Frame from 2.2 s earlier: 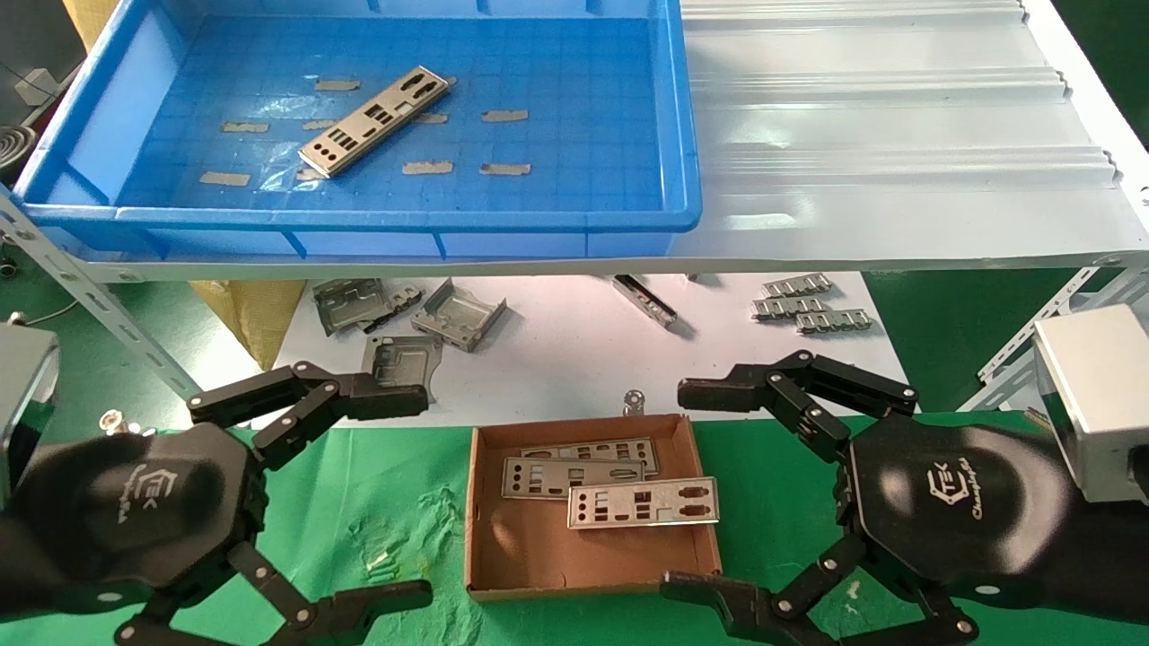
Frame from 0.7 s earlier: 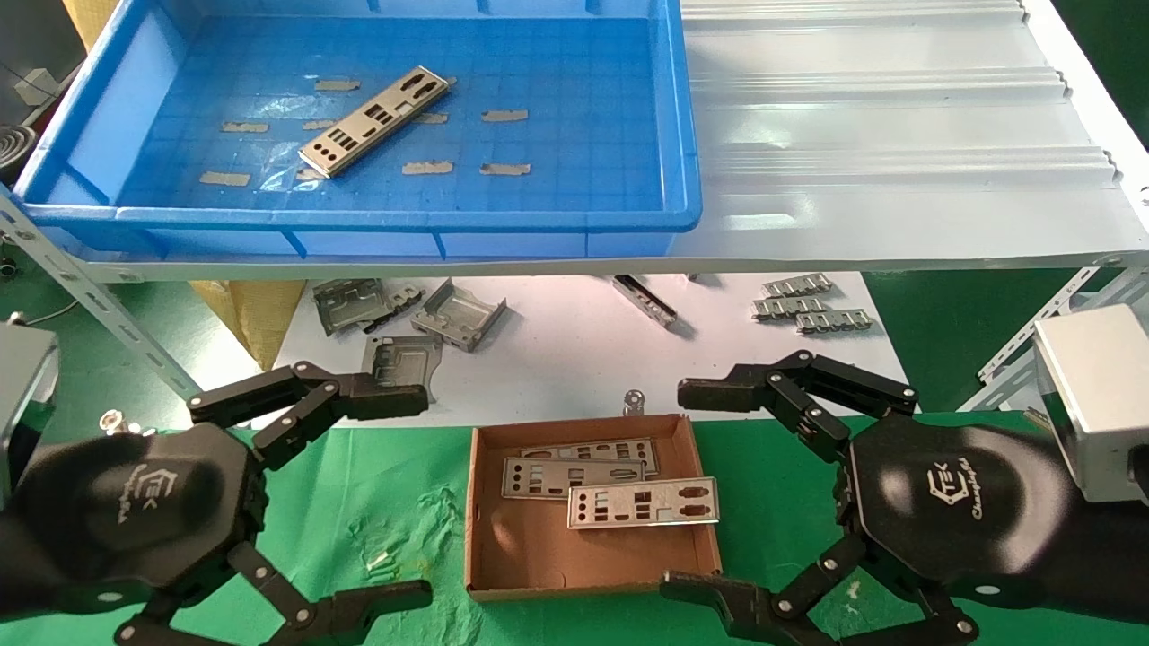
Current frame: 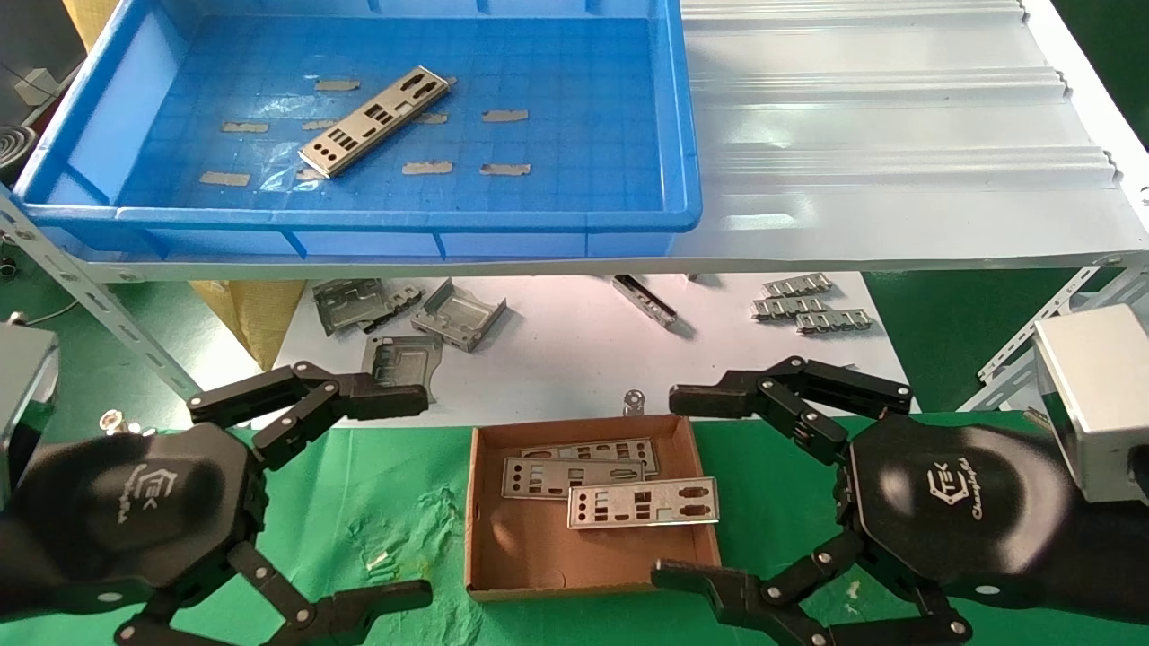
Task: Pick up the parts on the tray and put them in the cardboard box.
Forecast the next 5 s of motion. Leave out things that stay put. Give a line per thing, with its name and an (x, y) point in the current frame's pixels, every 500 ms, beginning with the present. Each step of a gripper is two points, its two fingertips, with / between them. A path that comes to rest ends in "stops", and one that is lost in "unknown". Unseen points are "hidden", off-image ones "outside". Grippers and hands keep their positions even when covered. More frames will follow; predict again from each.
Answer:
metal I/O shield plate: (373, 120) (373, 120) (373, 120) (373, 120) (373, 120) (373, 120) (375, 119) (376, 101) (375, 75) (376, 87) (375, 91)
robot's left gripper: (416, 575)/(415, 420) (416, 572)/(415, 417) (441, 363)/(418, 242) (459, 115)/(410, 49) (442, 119)/(388, 74) (427, 123)/(374, 81) (425, 117)/(382, 83) (424, 88)/(400, 68) (420, 60)/(397, 43) (422, 67)/(398, 50) (422, 56)/(387, 34)
robot's right gripper: (668, 586)/(673, 405) (651, 553)/(657, 426) (640, 508)/(642, 460) (639, 489)/(640, 478) stops

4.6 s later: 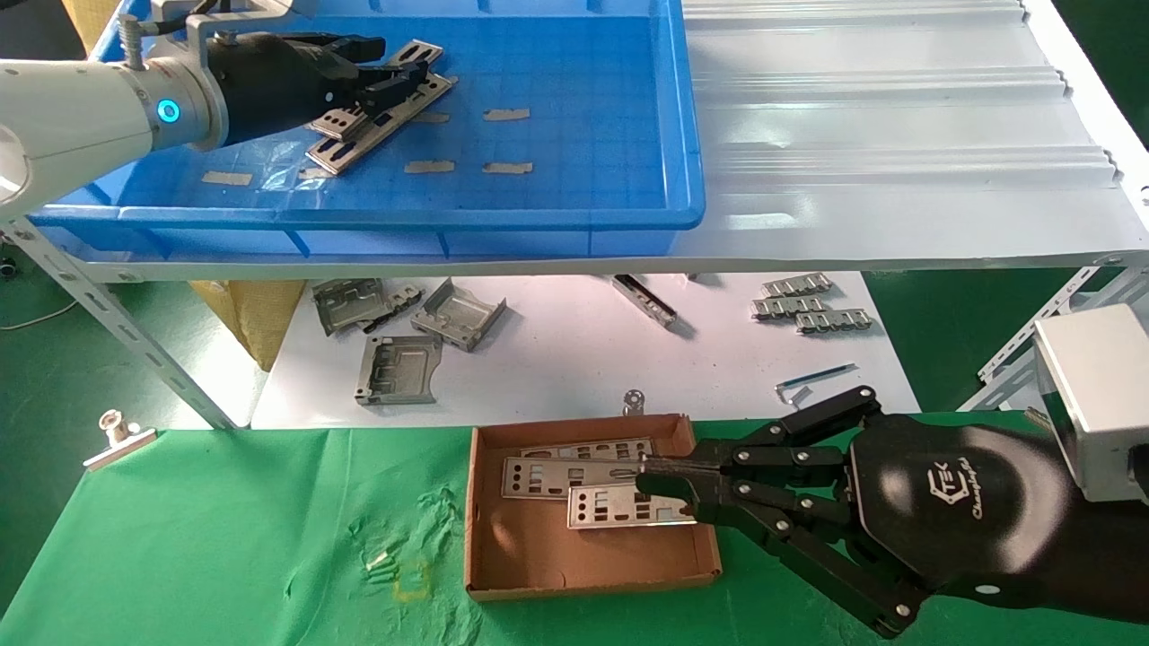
metal I/O shield plate: (375, 90) (375, 92) (372, 89) (372, 86) (380, 84) (388, 82) (395, 81) stops
robot's left gripper: (423, 66)/(397, 49) (418, 55)/(377, 30) (413, 68)/(364, 42) (410, 68)/(377, 52) (404, 56)/(391, 50) (409, 42)/(404, 39) (421, 35)/(418, 34) (433, 50)/(430, 48) (434, 60)/(431, 58) stops

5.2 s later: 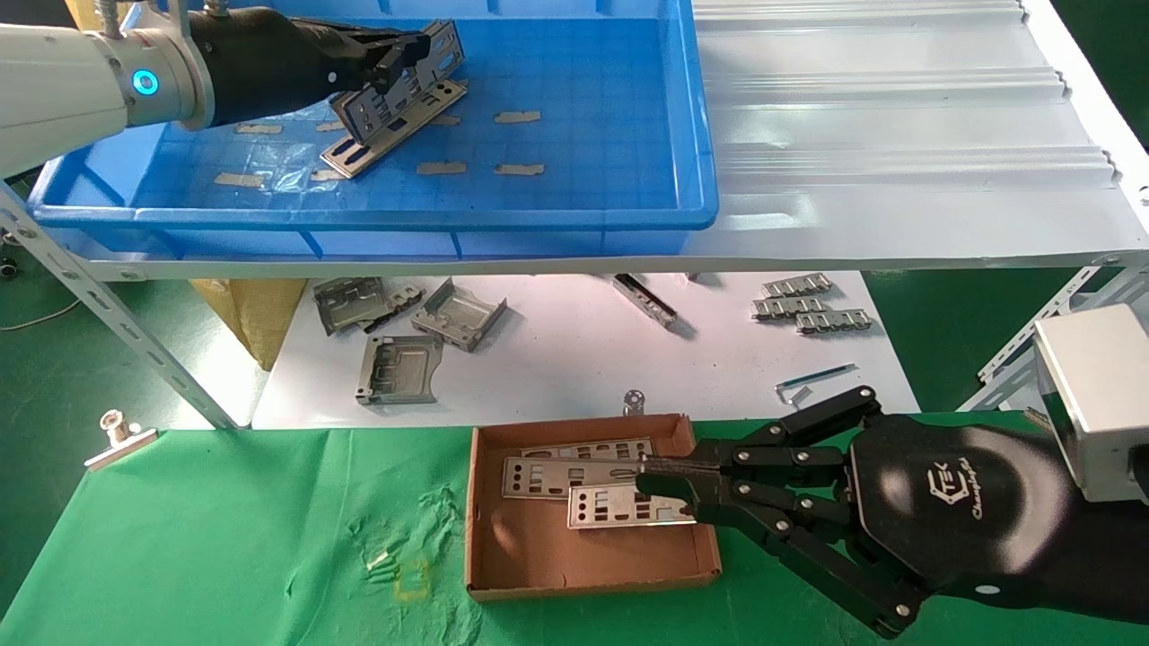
metal I/O shield plate: (399, 83) (395, 36) (462, 157) (529, 277) (561, 400) (573, 476) (569, 482) (565, 487) (560, 488) (555, 490) (551, 492)
robot's left gripper: (432, 45)/(429, 43) outside (493, 5)/(490, 2) (542, 158)/(541, 154) (575, 398)/(575, 393) (618, 456)/(617, 452) (615, 480)/(614, 476) (620, 471)/(618, 461) (632, 476)/(625, 438) (624, 493)/(613, 416) (597, 488)/(583, 396)
robot's right gripper: (639, 488)/(639, 479) (639, 488)/(639, 479) (639, 488)/(639, 479) (639, 488)/(639, 479) (639, 495)/(640, 473) (643, 527)/(647, 445) (661, 574)/(667, 413) (672, 593)/(677, 401) stops

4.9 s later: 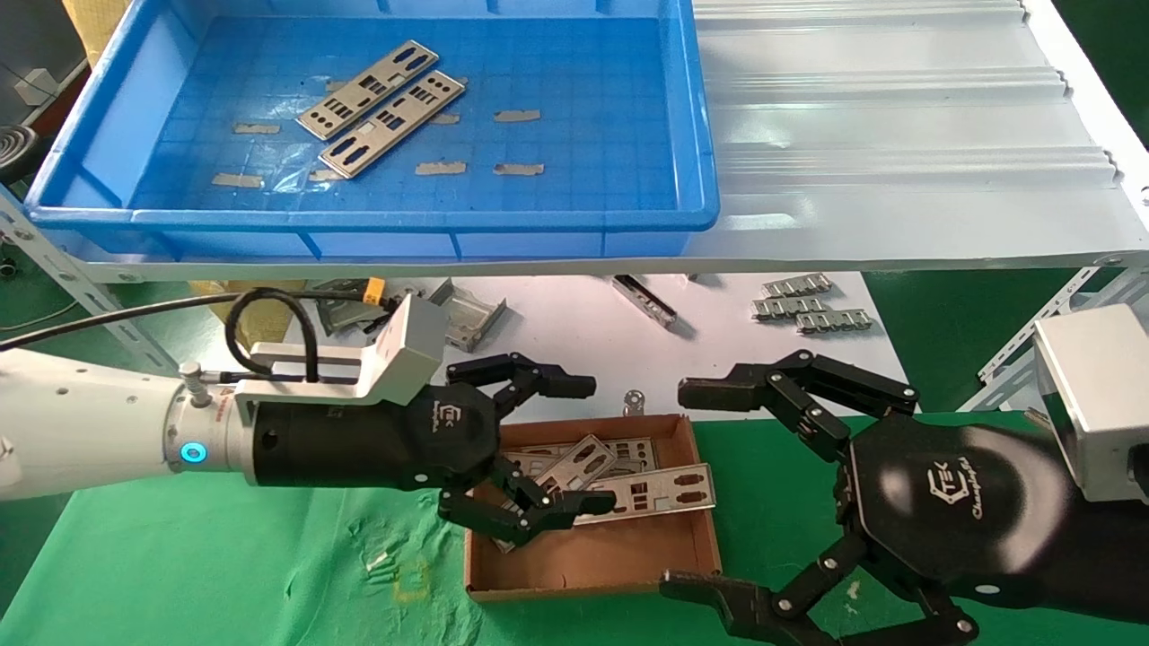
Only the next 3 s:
robot's left gripper: (605, 491)/(591, 400) (558, 481)/(544, 382) (501, 489)/(489, 378) (442, 534)/(436, 397) (411, 586)/(412, 425) (414, 579)/(413, 422) (415, 577)/(415, 420)

